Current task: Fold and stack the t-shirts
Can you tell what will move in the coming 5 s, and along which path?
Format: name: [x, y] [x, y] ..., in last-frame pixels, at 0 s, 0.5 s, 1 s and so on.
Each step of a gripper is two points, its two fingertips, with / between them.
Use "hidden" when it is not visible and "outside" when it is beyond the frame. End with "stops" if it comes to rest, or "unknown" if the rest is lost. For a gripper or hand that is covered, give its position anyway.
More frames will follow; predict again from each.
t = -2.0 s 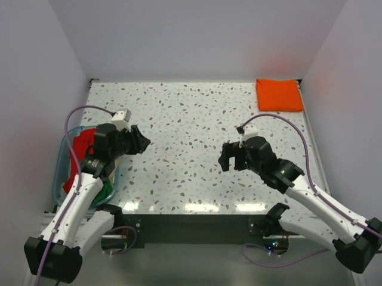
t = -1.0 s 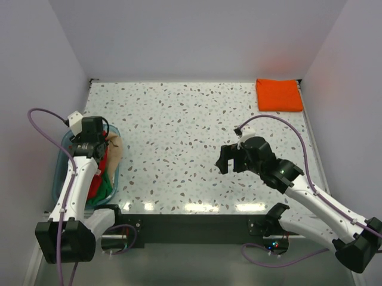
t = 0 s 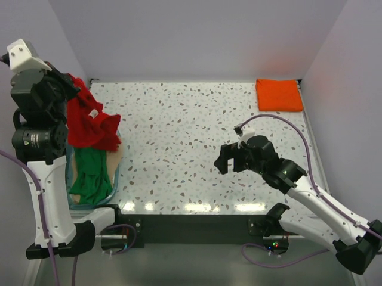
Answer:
red t-shirt: [90, 119] [143, 110] [205, 129] [193, 145] [193, 145] [193, 145] [194, 145] [197, 144] [198, 143] [205, 128] [214, 133]
robot's left gripper: [67, 75]/[67, 75] [150, 66]/[150, 66] [183, 95]/[183, 95] [167, 144]/[176, 143] [169, 175]/[179, 174] [171, 171]/[178, 170] [164, 164]/[164, 164] [149, 148]/[149, 148] [138, 136]/[138, 136] [115, 121]/[115, 121] [118, 107]/[118, 107]
robot's right gripper: [215, 163]/[233, 157] [215, 153]/[234, 148] [219, 149]/[240, 144] [221, 155]/[242, 153] [220, 156]/[239, 155] [222, 150]/[238, 153] [224, 149]/[224, 149] [234, 135]/[234, 135] [257, 111]/[257, 112] [286, 91]/[286, 91] [303, 68]/[303, 69]

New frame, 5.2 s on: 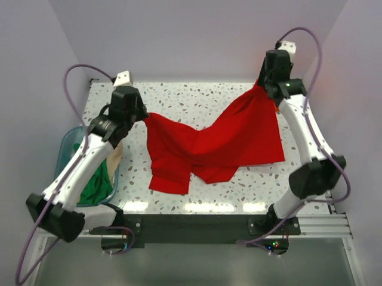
red t-shirt: [217, 142] [214, 148] [214, 148] [214, 148] [214, 148] [214, 148] [214, 147] [214, 146] [210, 144] [201, 142] [192, 141]
robot's left gripper: [140, 108]/[144, 107] [137, 142]/[149, 138] [149, 169]/[158, 165] [154, 167]/[161, 164] [157, 165]/[159, 164] [154, 164]/[161, 161] [153, 170]/[162, 166] [163, 167]/[163, 167] [154, 137]/[154, 137] [126, 101]/[126, 101] [121, 99]/[121, 99]
robot's right gripper: [266, 79]/[278, 82] [261, 122]/[277, 127] [262, 144]/[277, 151] [267, 154]/[280, 164] [267, 160]/[280, 171] [265, 168]/[277, 179] [269, 168]/[271, 169] [267, 165]/[267, 165] [274, 146]/[274, 146] [291, 107]/[291, 107] [289, 107]/[289, 107]

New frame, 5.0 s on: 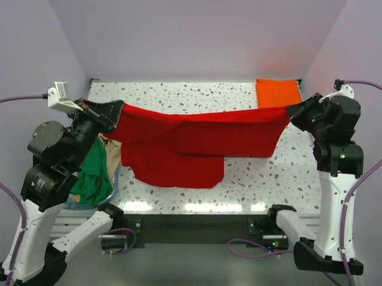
red t-shirt: [192, 141] [198, 124] [201, 113] [197, 118] [193, 123] [193, 128] [194, 134] [193, 141] [193, 141] [193, 141] [193, 137]
robot's left gripper: [122, 99]/[122, 99] [133, 73]/[133, 73] [137, 4]/[137, 4] [124, 32]/[124, 32] [137, 132]/[137, 132] [138, 155]/[138, 155] [138, 158]/[138, 158] [137, 169]/[143, 164] [145, 137]/[149, 133] [151, 115]/[154, 113] [154, 104]/[156, 102]
robot's right gripper: [289, 107]/[289, 107] [278, 85]/[278, 85] [273, 29]/[273, 29] [267, 62]/[267, 62] [257, 132]/[257, 132] [261, 152]/[262, 152] [263, 157]/[263, 157] [262, 161]/[266, 165] [248, 132]/[256, 136] [237, 109]/[245, 113] [235, 102]/[242, 105]

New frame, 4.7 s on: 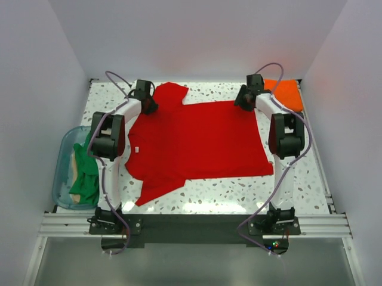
red t-shirt: [193, 141] [192, 133] [192, 127] stops
robot's left gripper: [153, 110]/[155, 109] [154, 99]/[157, 97] [155, 90]/[163, 83] [149, 86]/[157, 80] [148, 138]/[154, 134] [142, 163]/[148, 159] [140, 170]/[147, 166] [145, 177]/[151, 174] [151, 178]/[151, 178] [160, 172]/[160, 172] [166, 167]/[166, 167]
robot's right gripper: [236, 105]/[243, 108] [234, 97]/[241, 100] [231, 86]/[240, 91] [231, 86]/[240, 93] [217, 127]/[228, 131] [202, 148]/[213, 149] [189, 161]/[199, 160] [179, 171]/[189, 169] [177, 166]/[182, 165] [181, 160]/[181, 160] [186, 159]/[188, 158]

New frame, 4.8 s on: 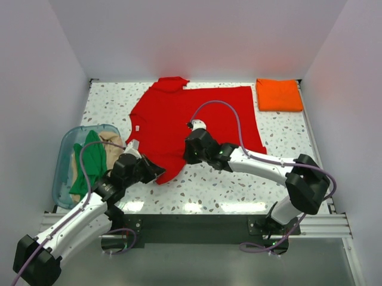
robot's left gripper: [165, 170]/[165, 170] [164, 162]/[164, 162] [155, 151]/[155, 151] [154, 149]/[154, 149] [152, 147]/[152, 147] [153, 148]/[153, 148] [154, 147]/[154, 147] [154, 147]/[154, 147] [154, 147]/[154, 147] [155, 148]/[155, 148] [152, 159]/[153, 158]
robot's right gripper: [184, 157]/[185, 157] [189, 162]/[191, 162] [186, 166]/[190, 165] [167, 174]/[175, 171] [160, 167]/[168, 163] [162, 164]/[166, 162] [163, 164]/[167, 162] [159, 164]/[164, 161] [161, 165]/[166, 162] [166, 164]/[166, 164] [175, 173]/[175, 173]

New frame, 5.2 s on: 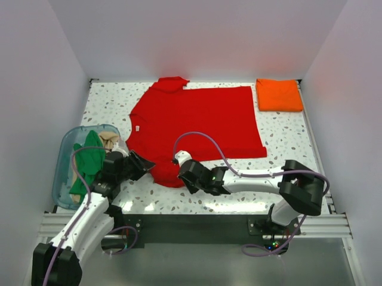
robot's left gripper: [150, 168]/[154, 164] [151, 185]/[158, 181] [148, 178]/[157, 173] [149, 173]/[158, 167] [150, 175]/[158, 170] [151, 176]/[160, 171] [152, 180]/[161, 176] [152, 181]/[161, 177] [152, 191]/[161, 189] [158, 200]/[167, 198] [165, 196]/[165, 196]
robot's right gripper: [186, 184]/[187, 184] [191, 186]/[195, 183] [179, 194]/[183, 190] [174, 193]/[178, 188] [175, 190]/[179, 186] [179, 188]/[179, 188] [184, 187]/[184, 187] [184, 192]/[191, 184] [213, 160]/[223, 158] [231, 147]/[241, 149] [238, 148]/[248, 151]

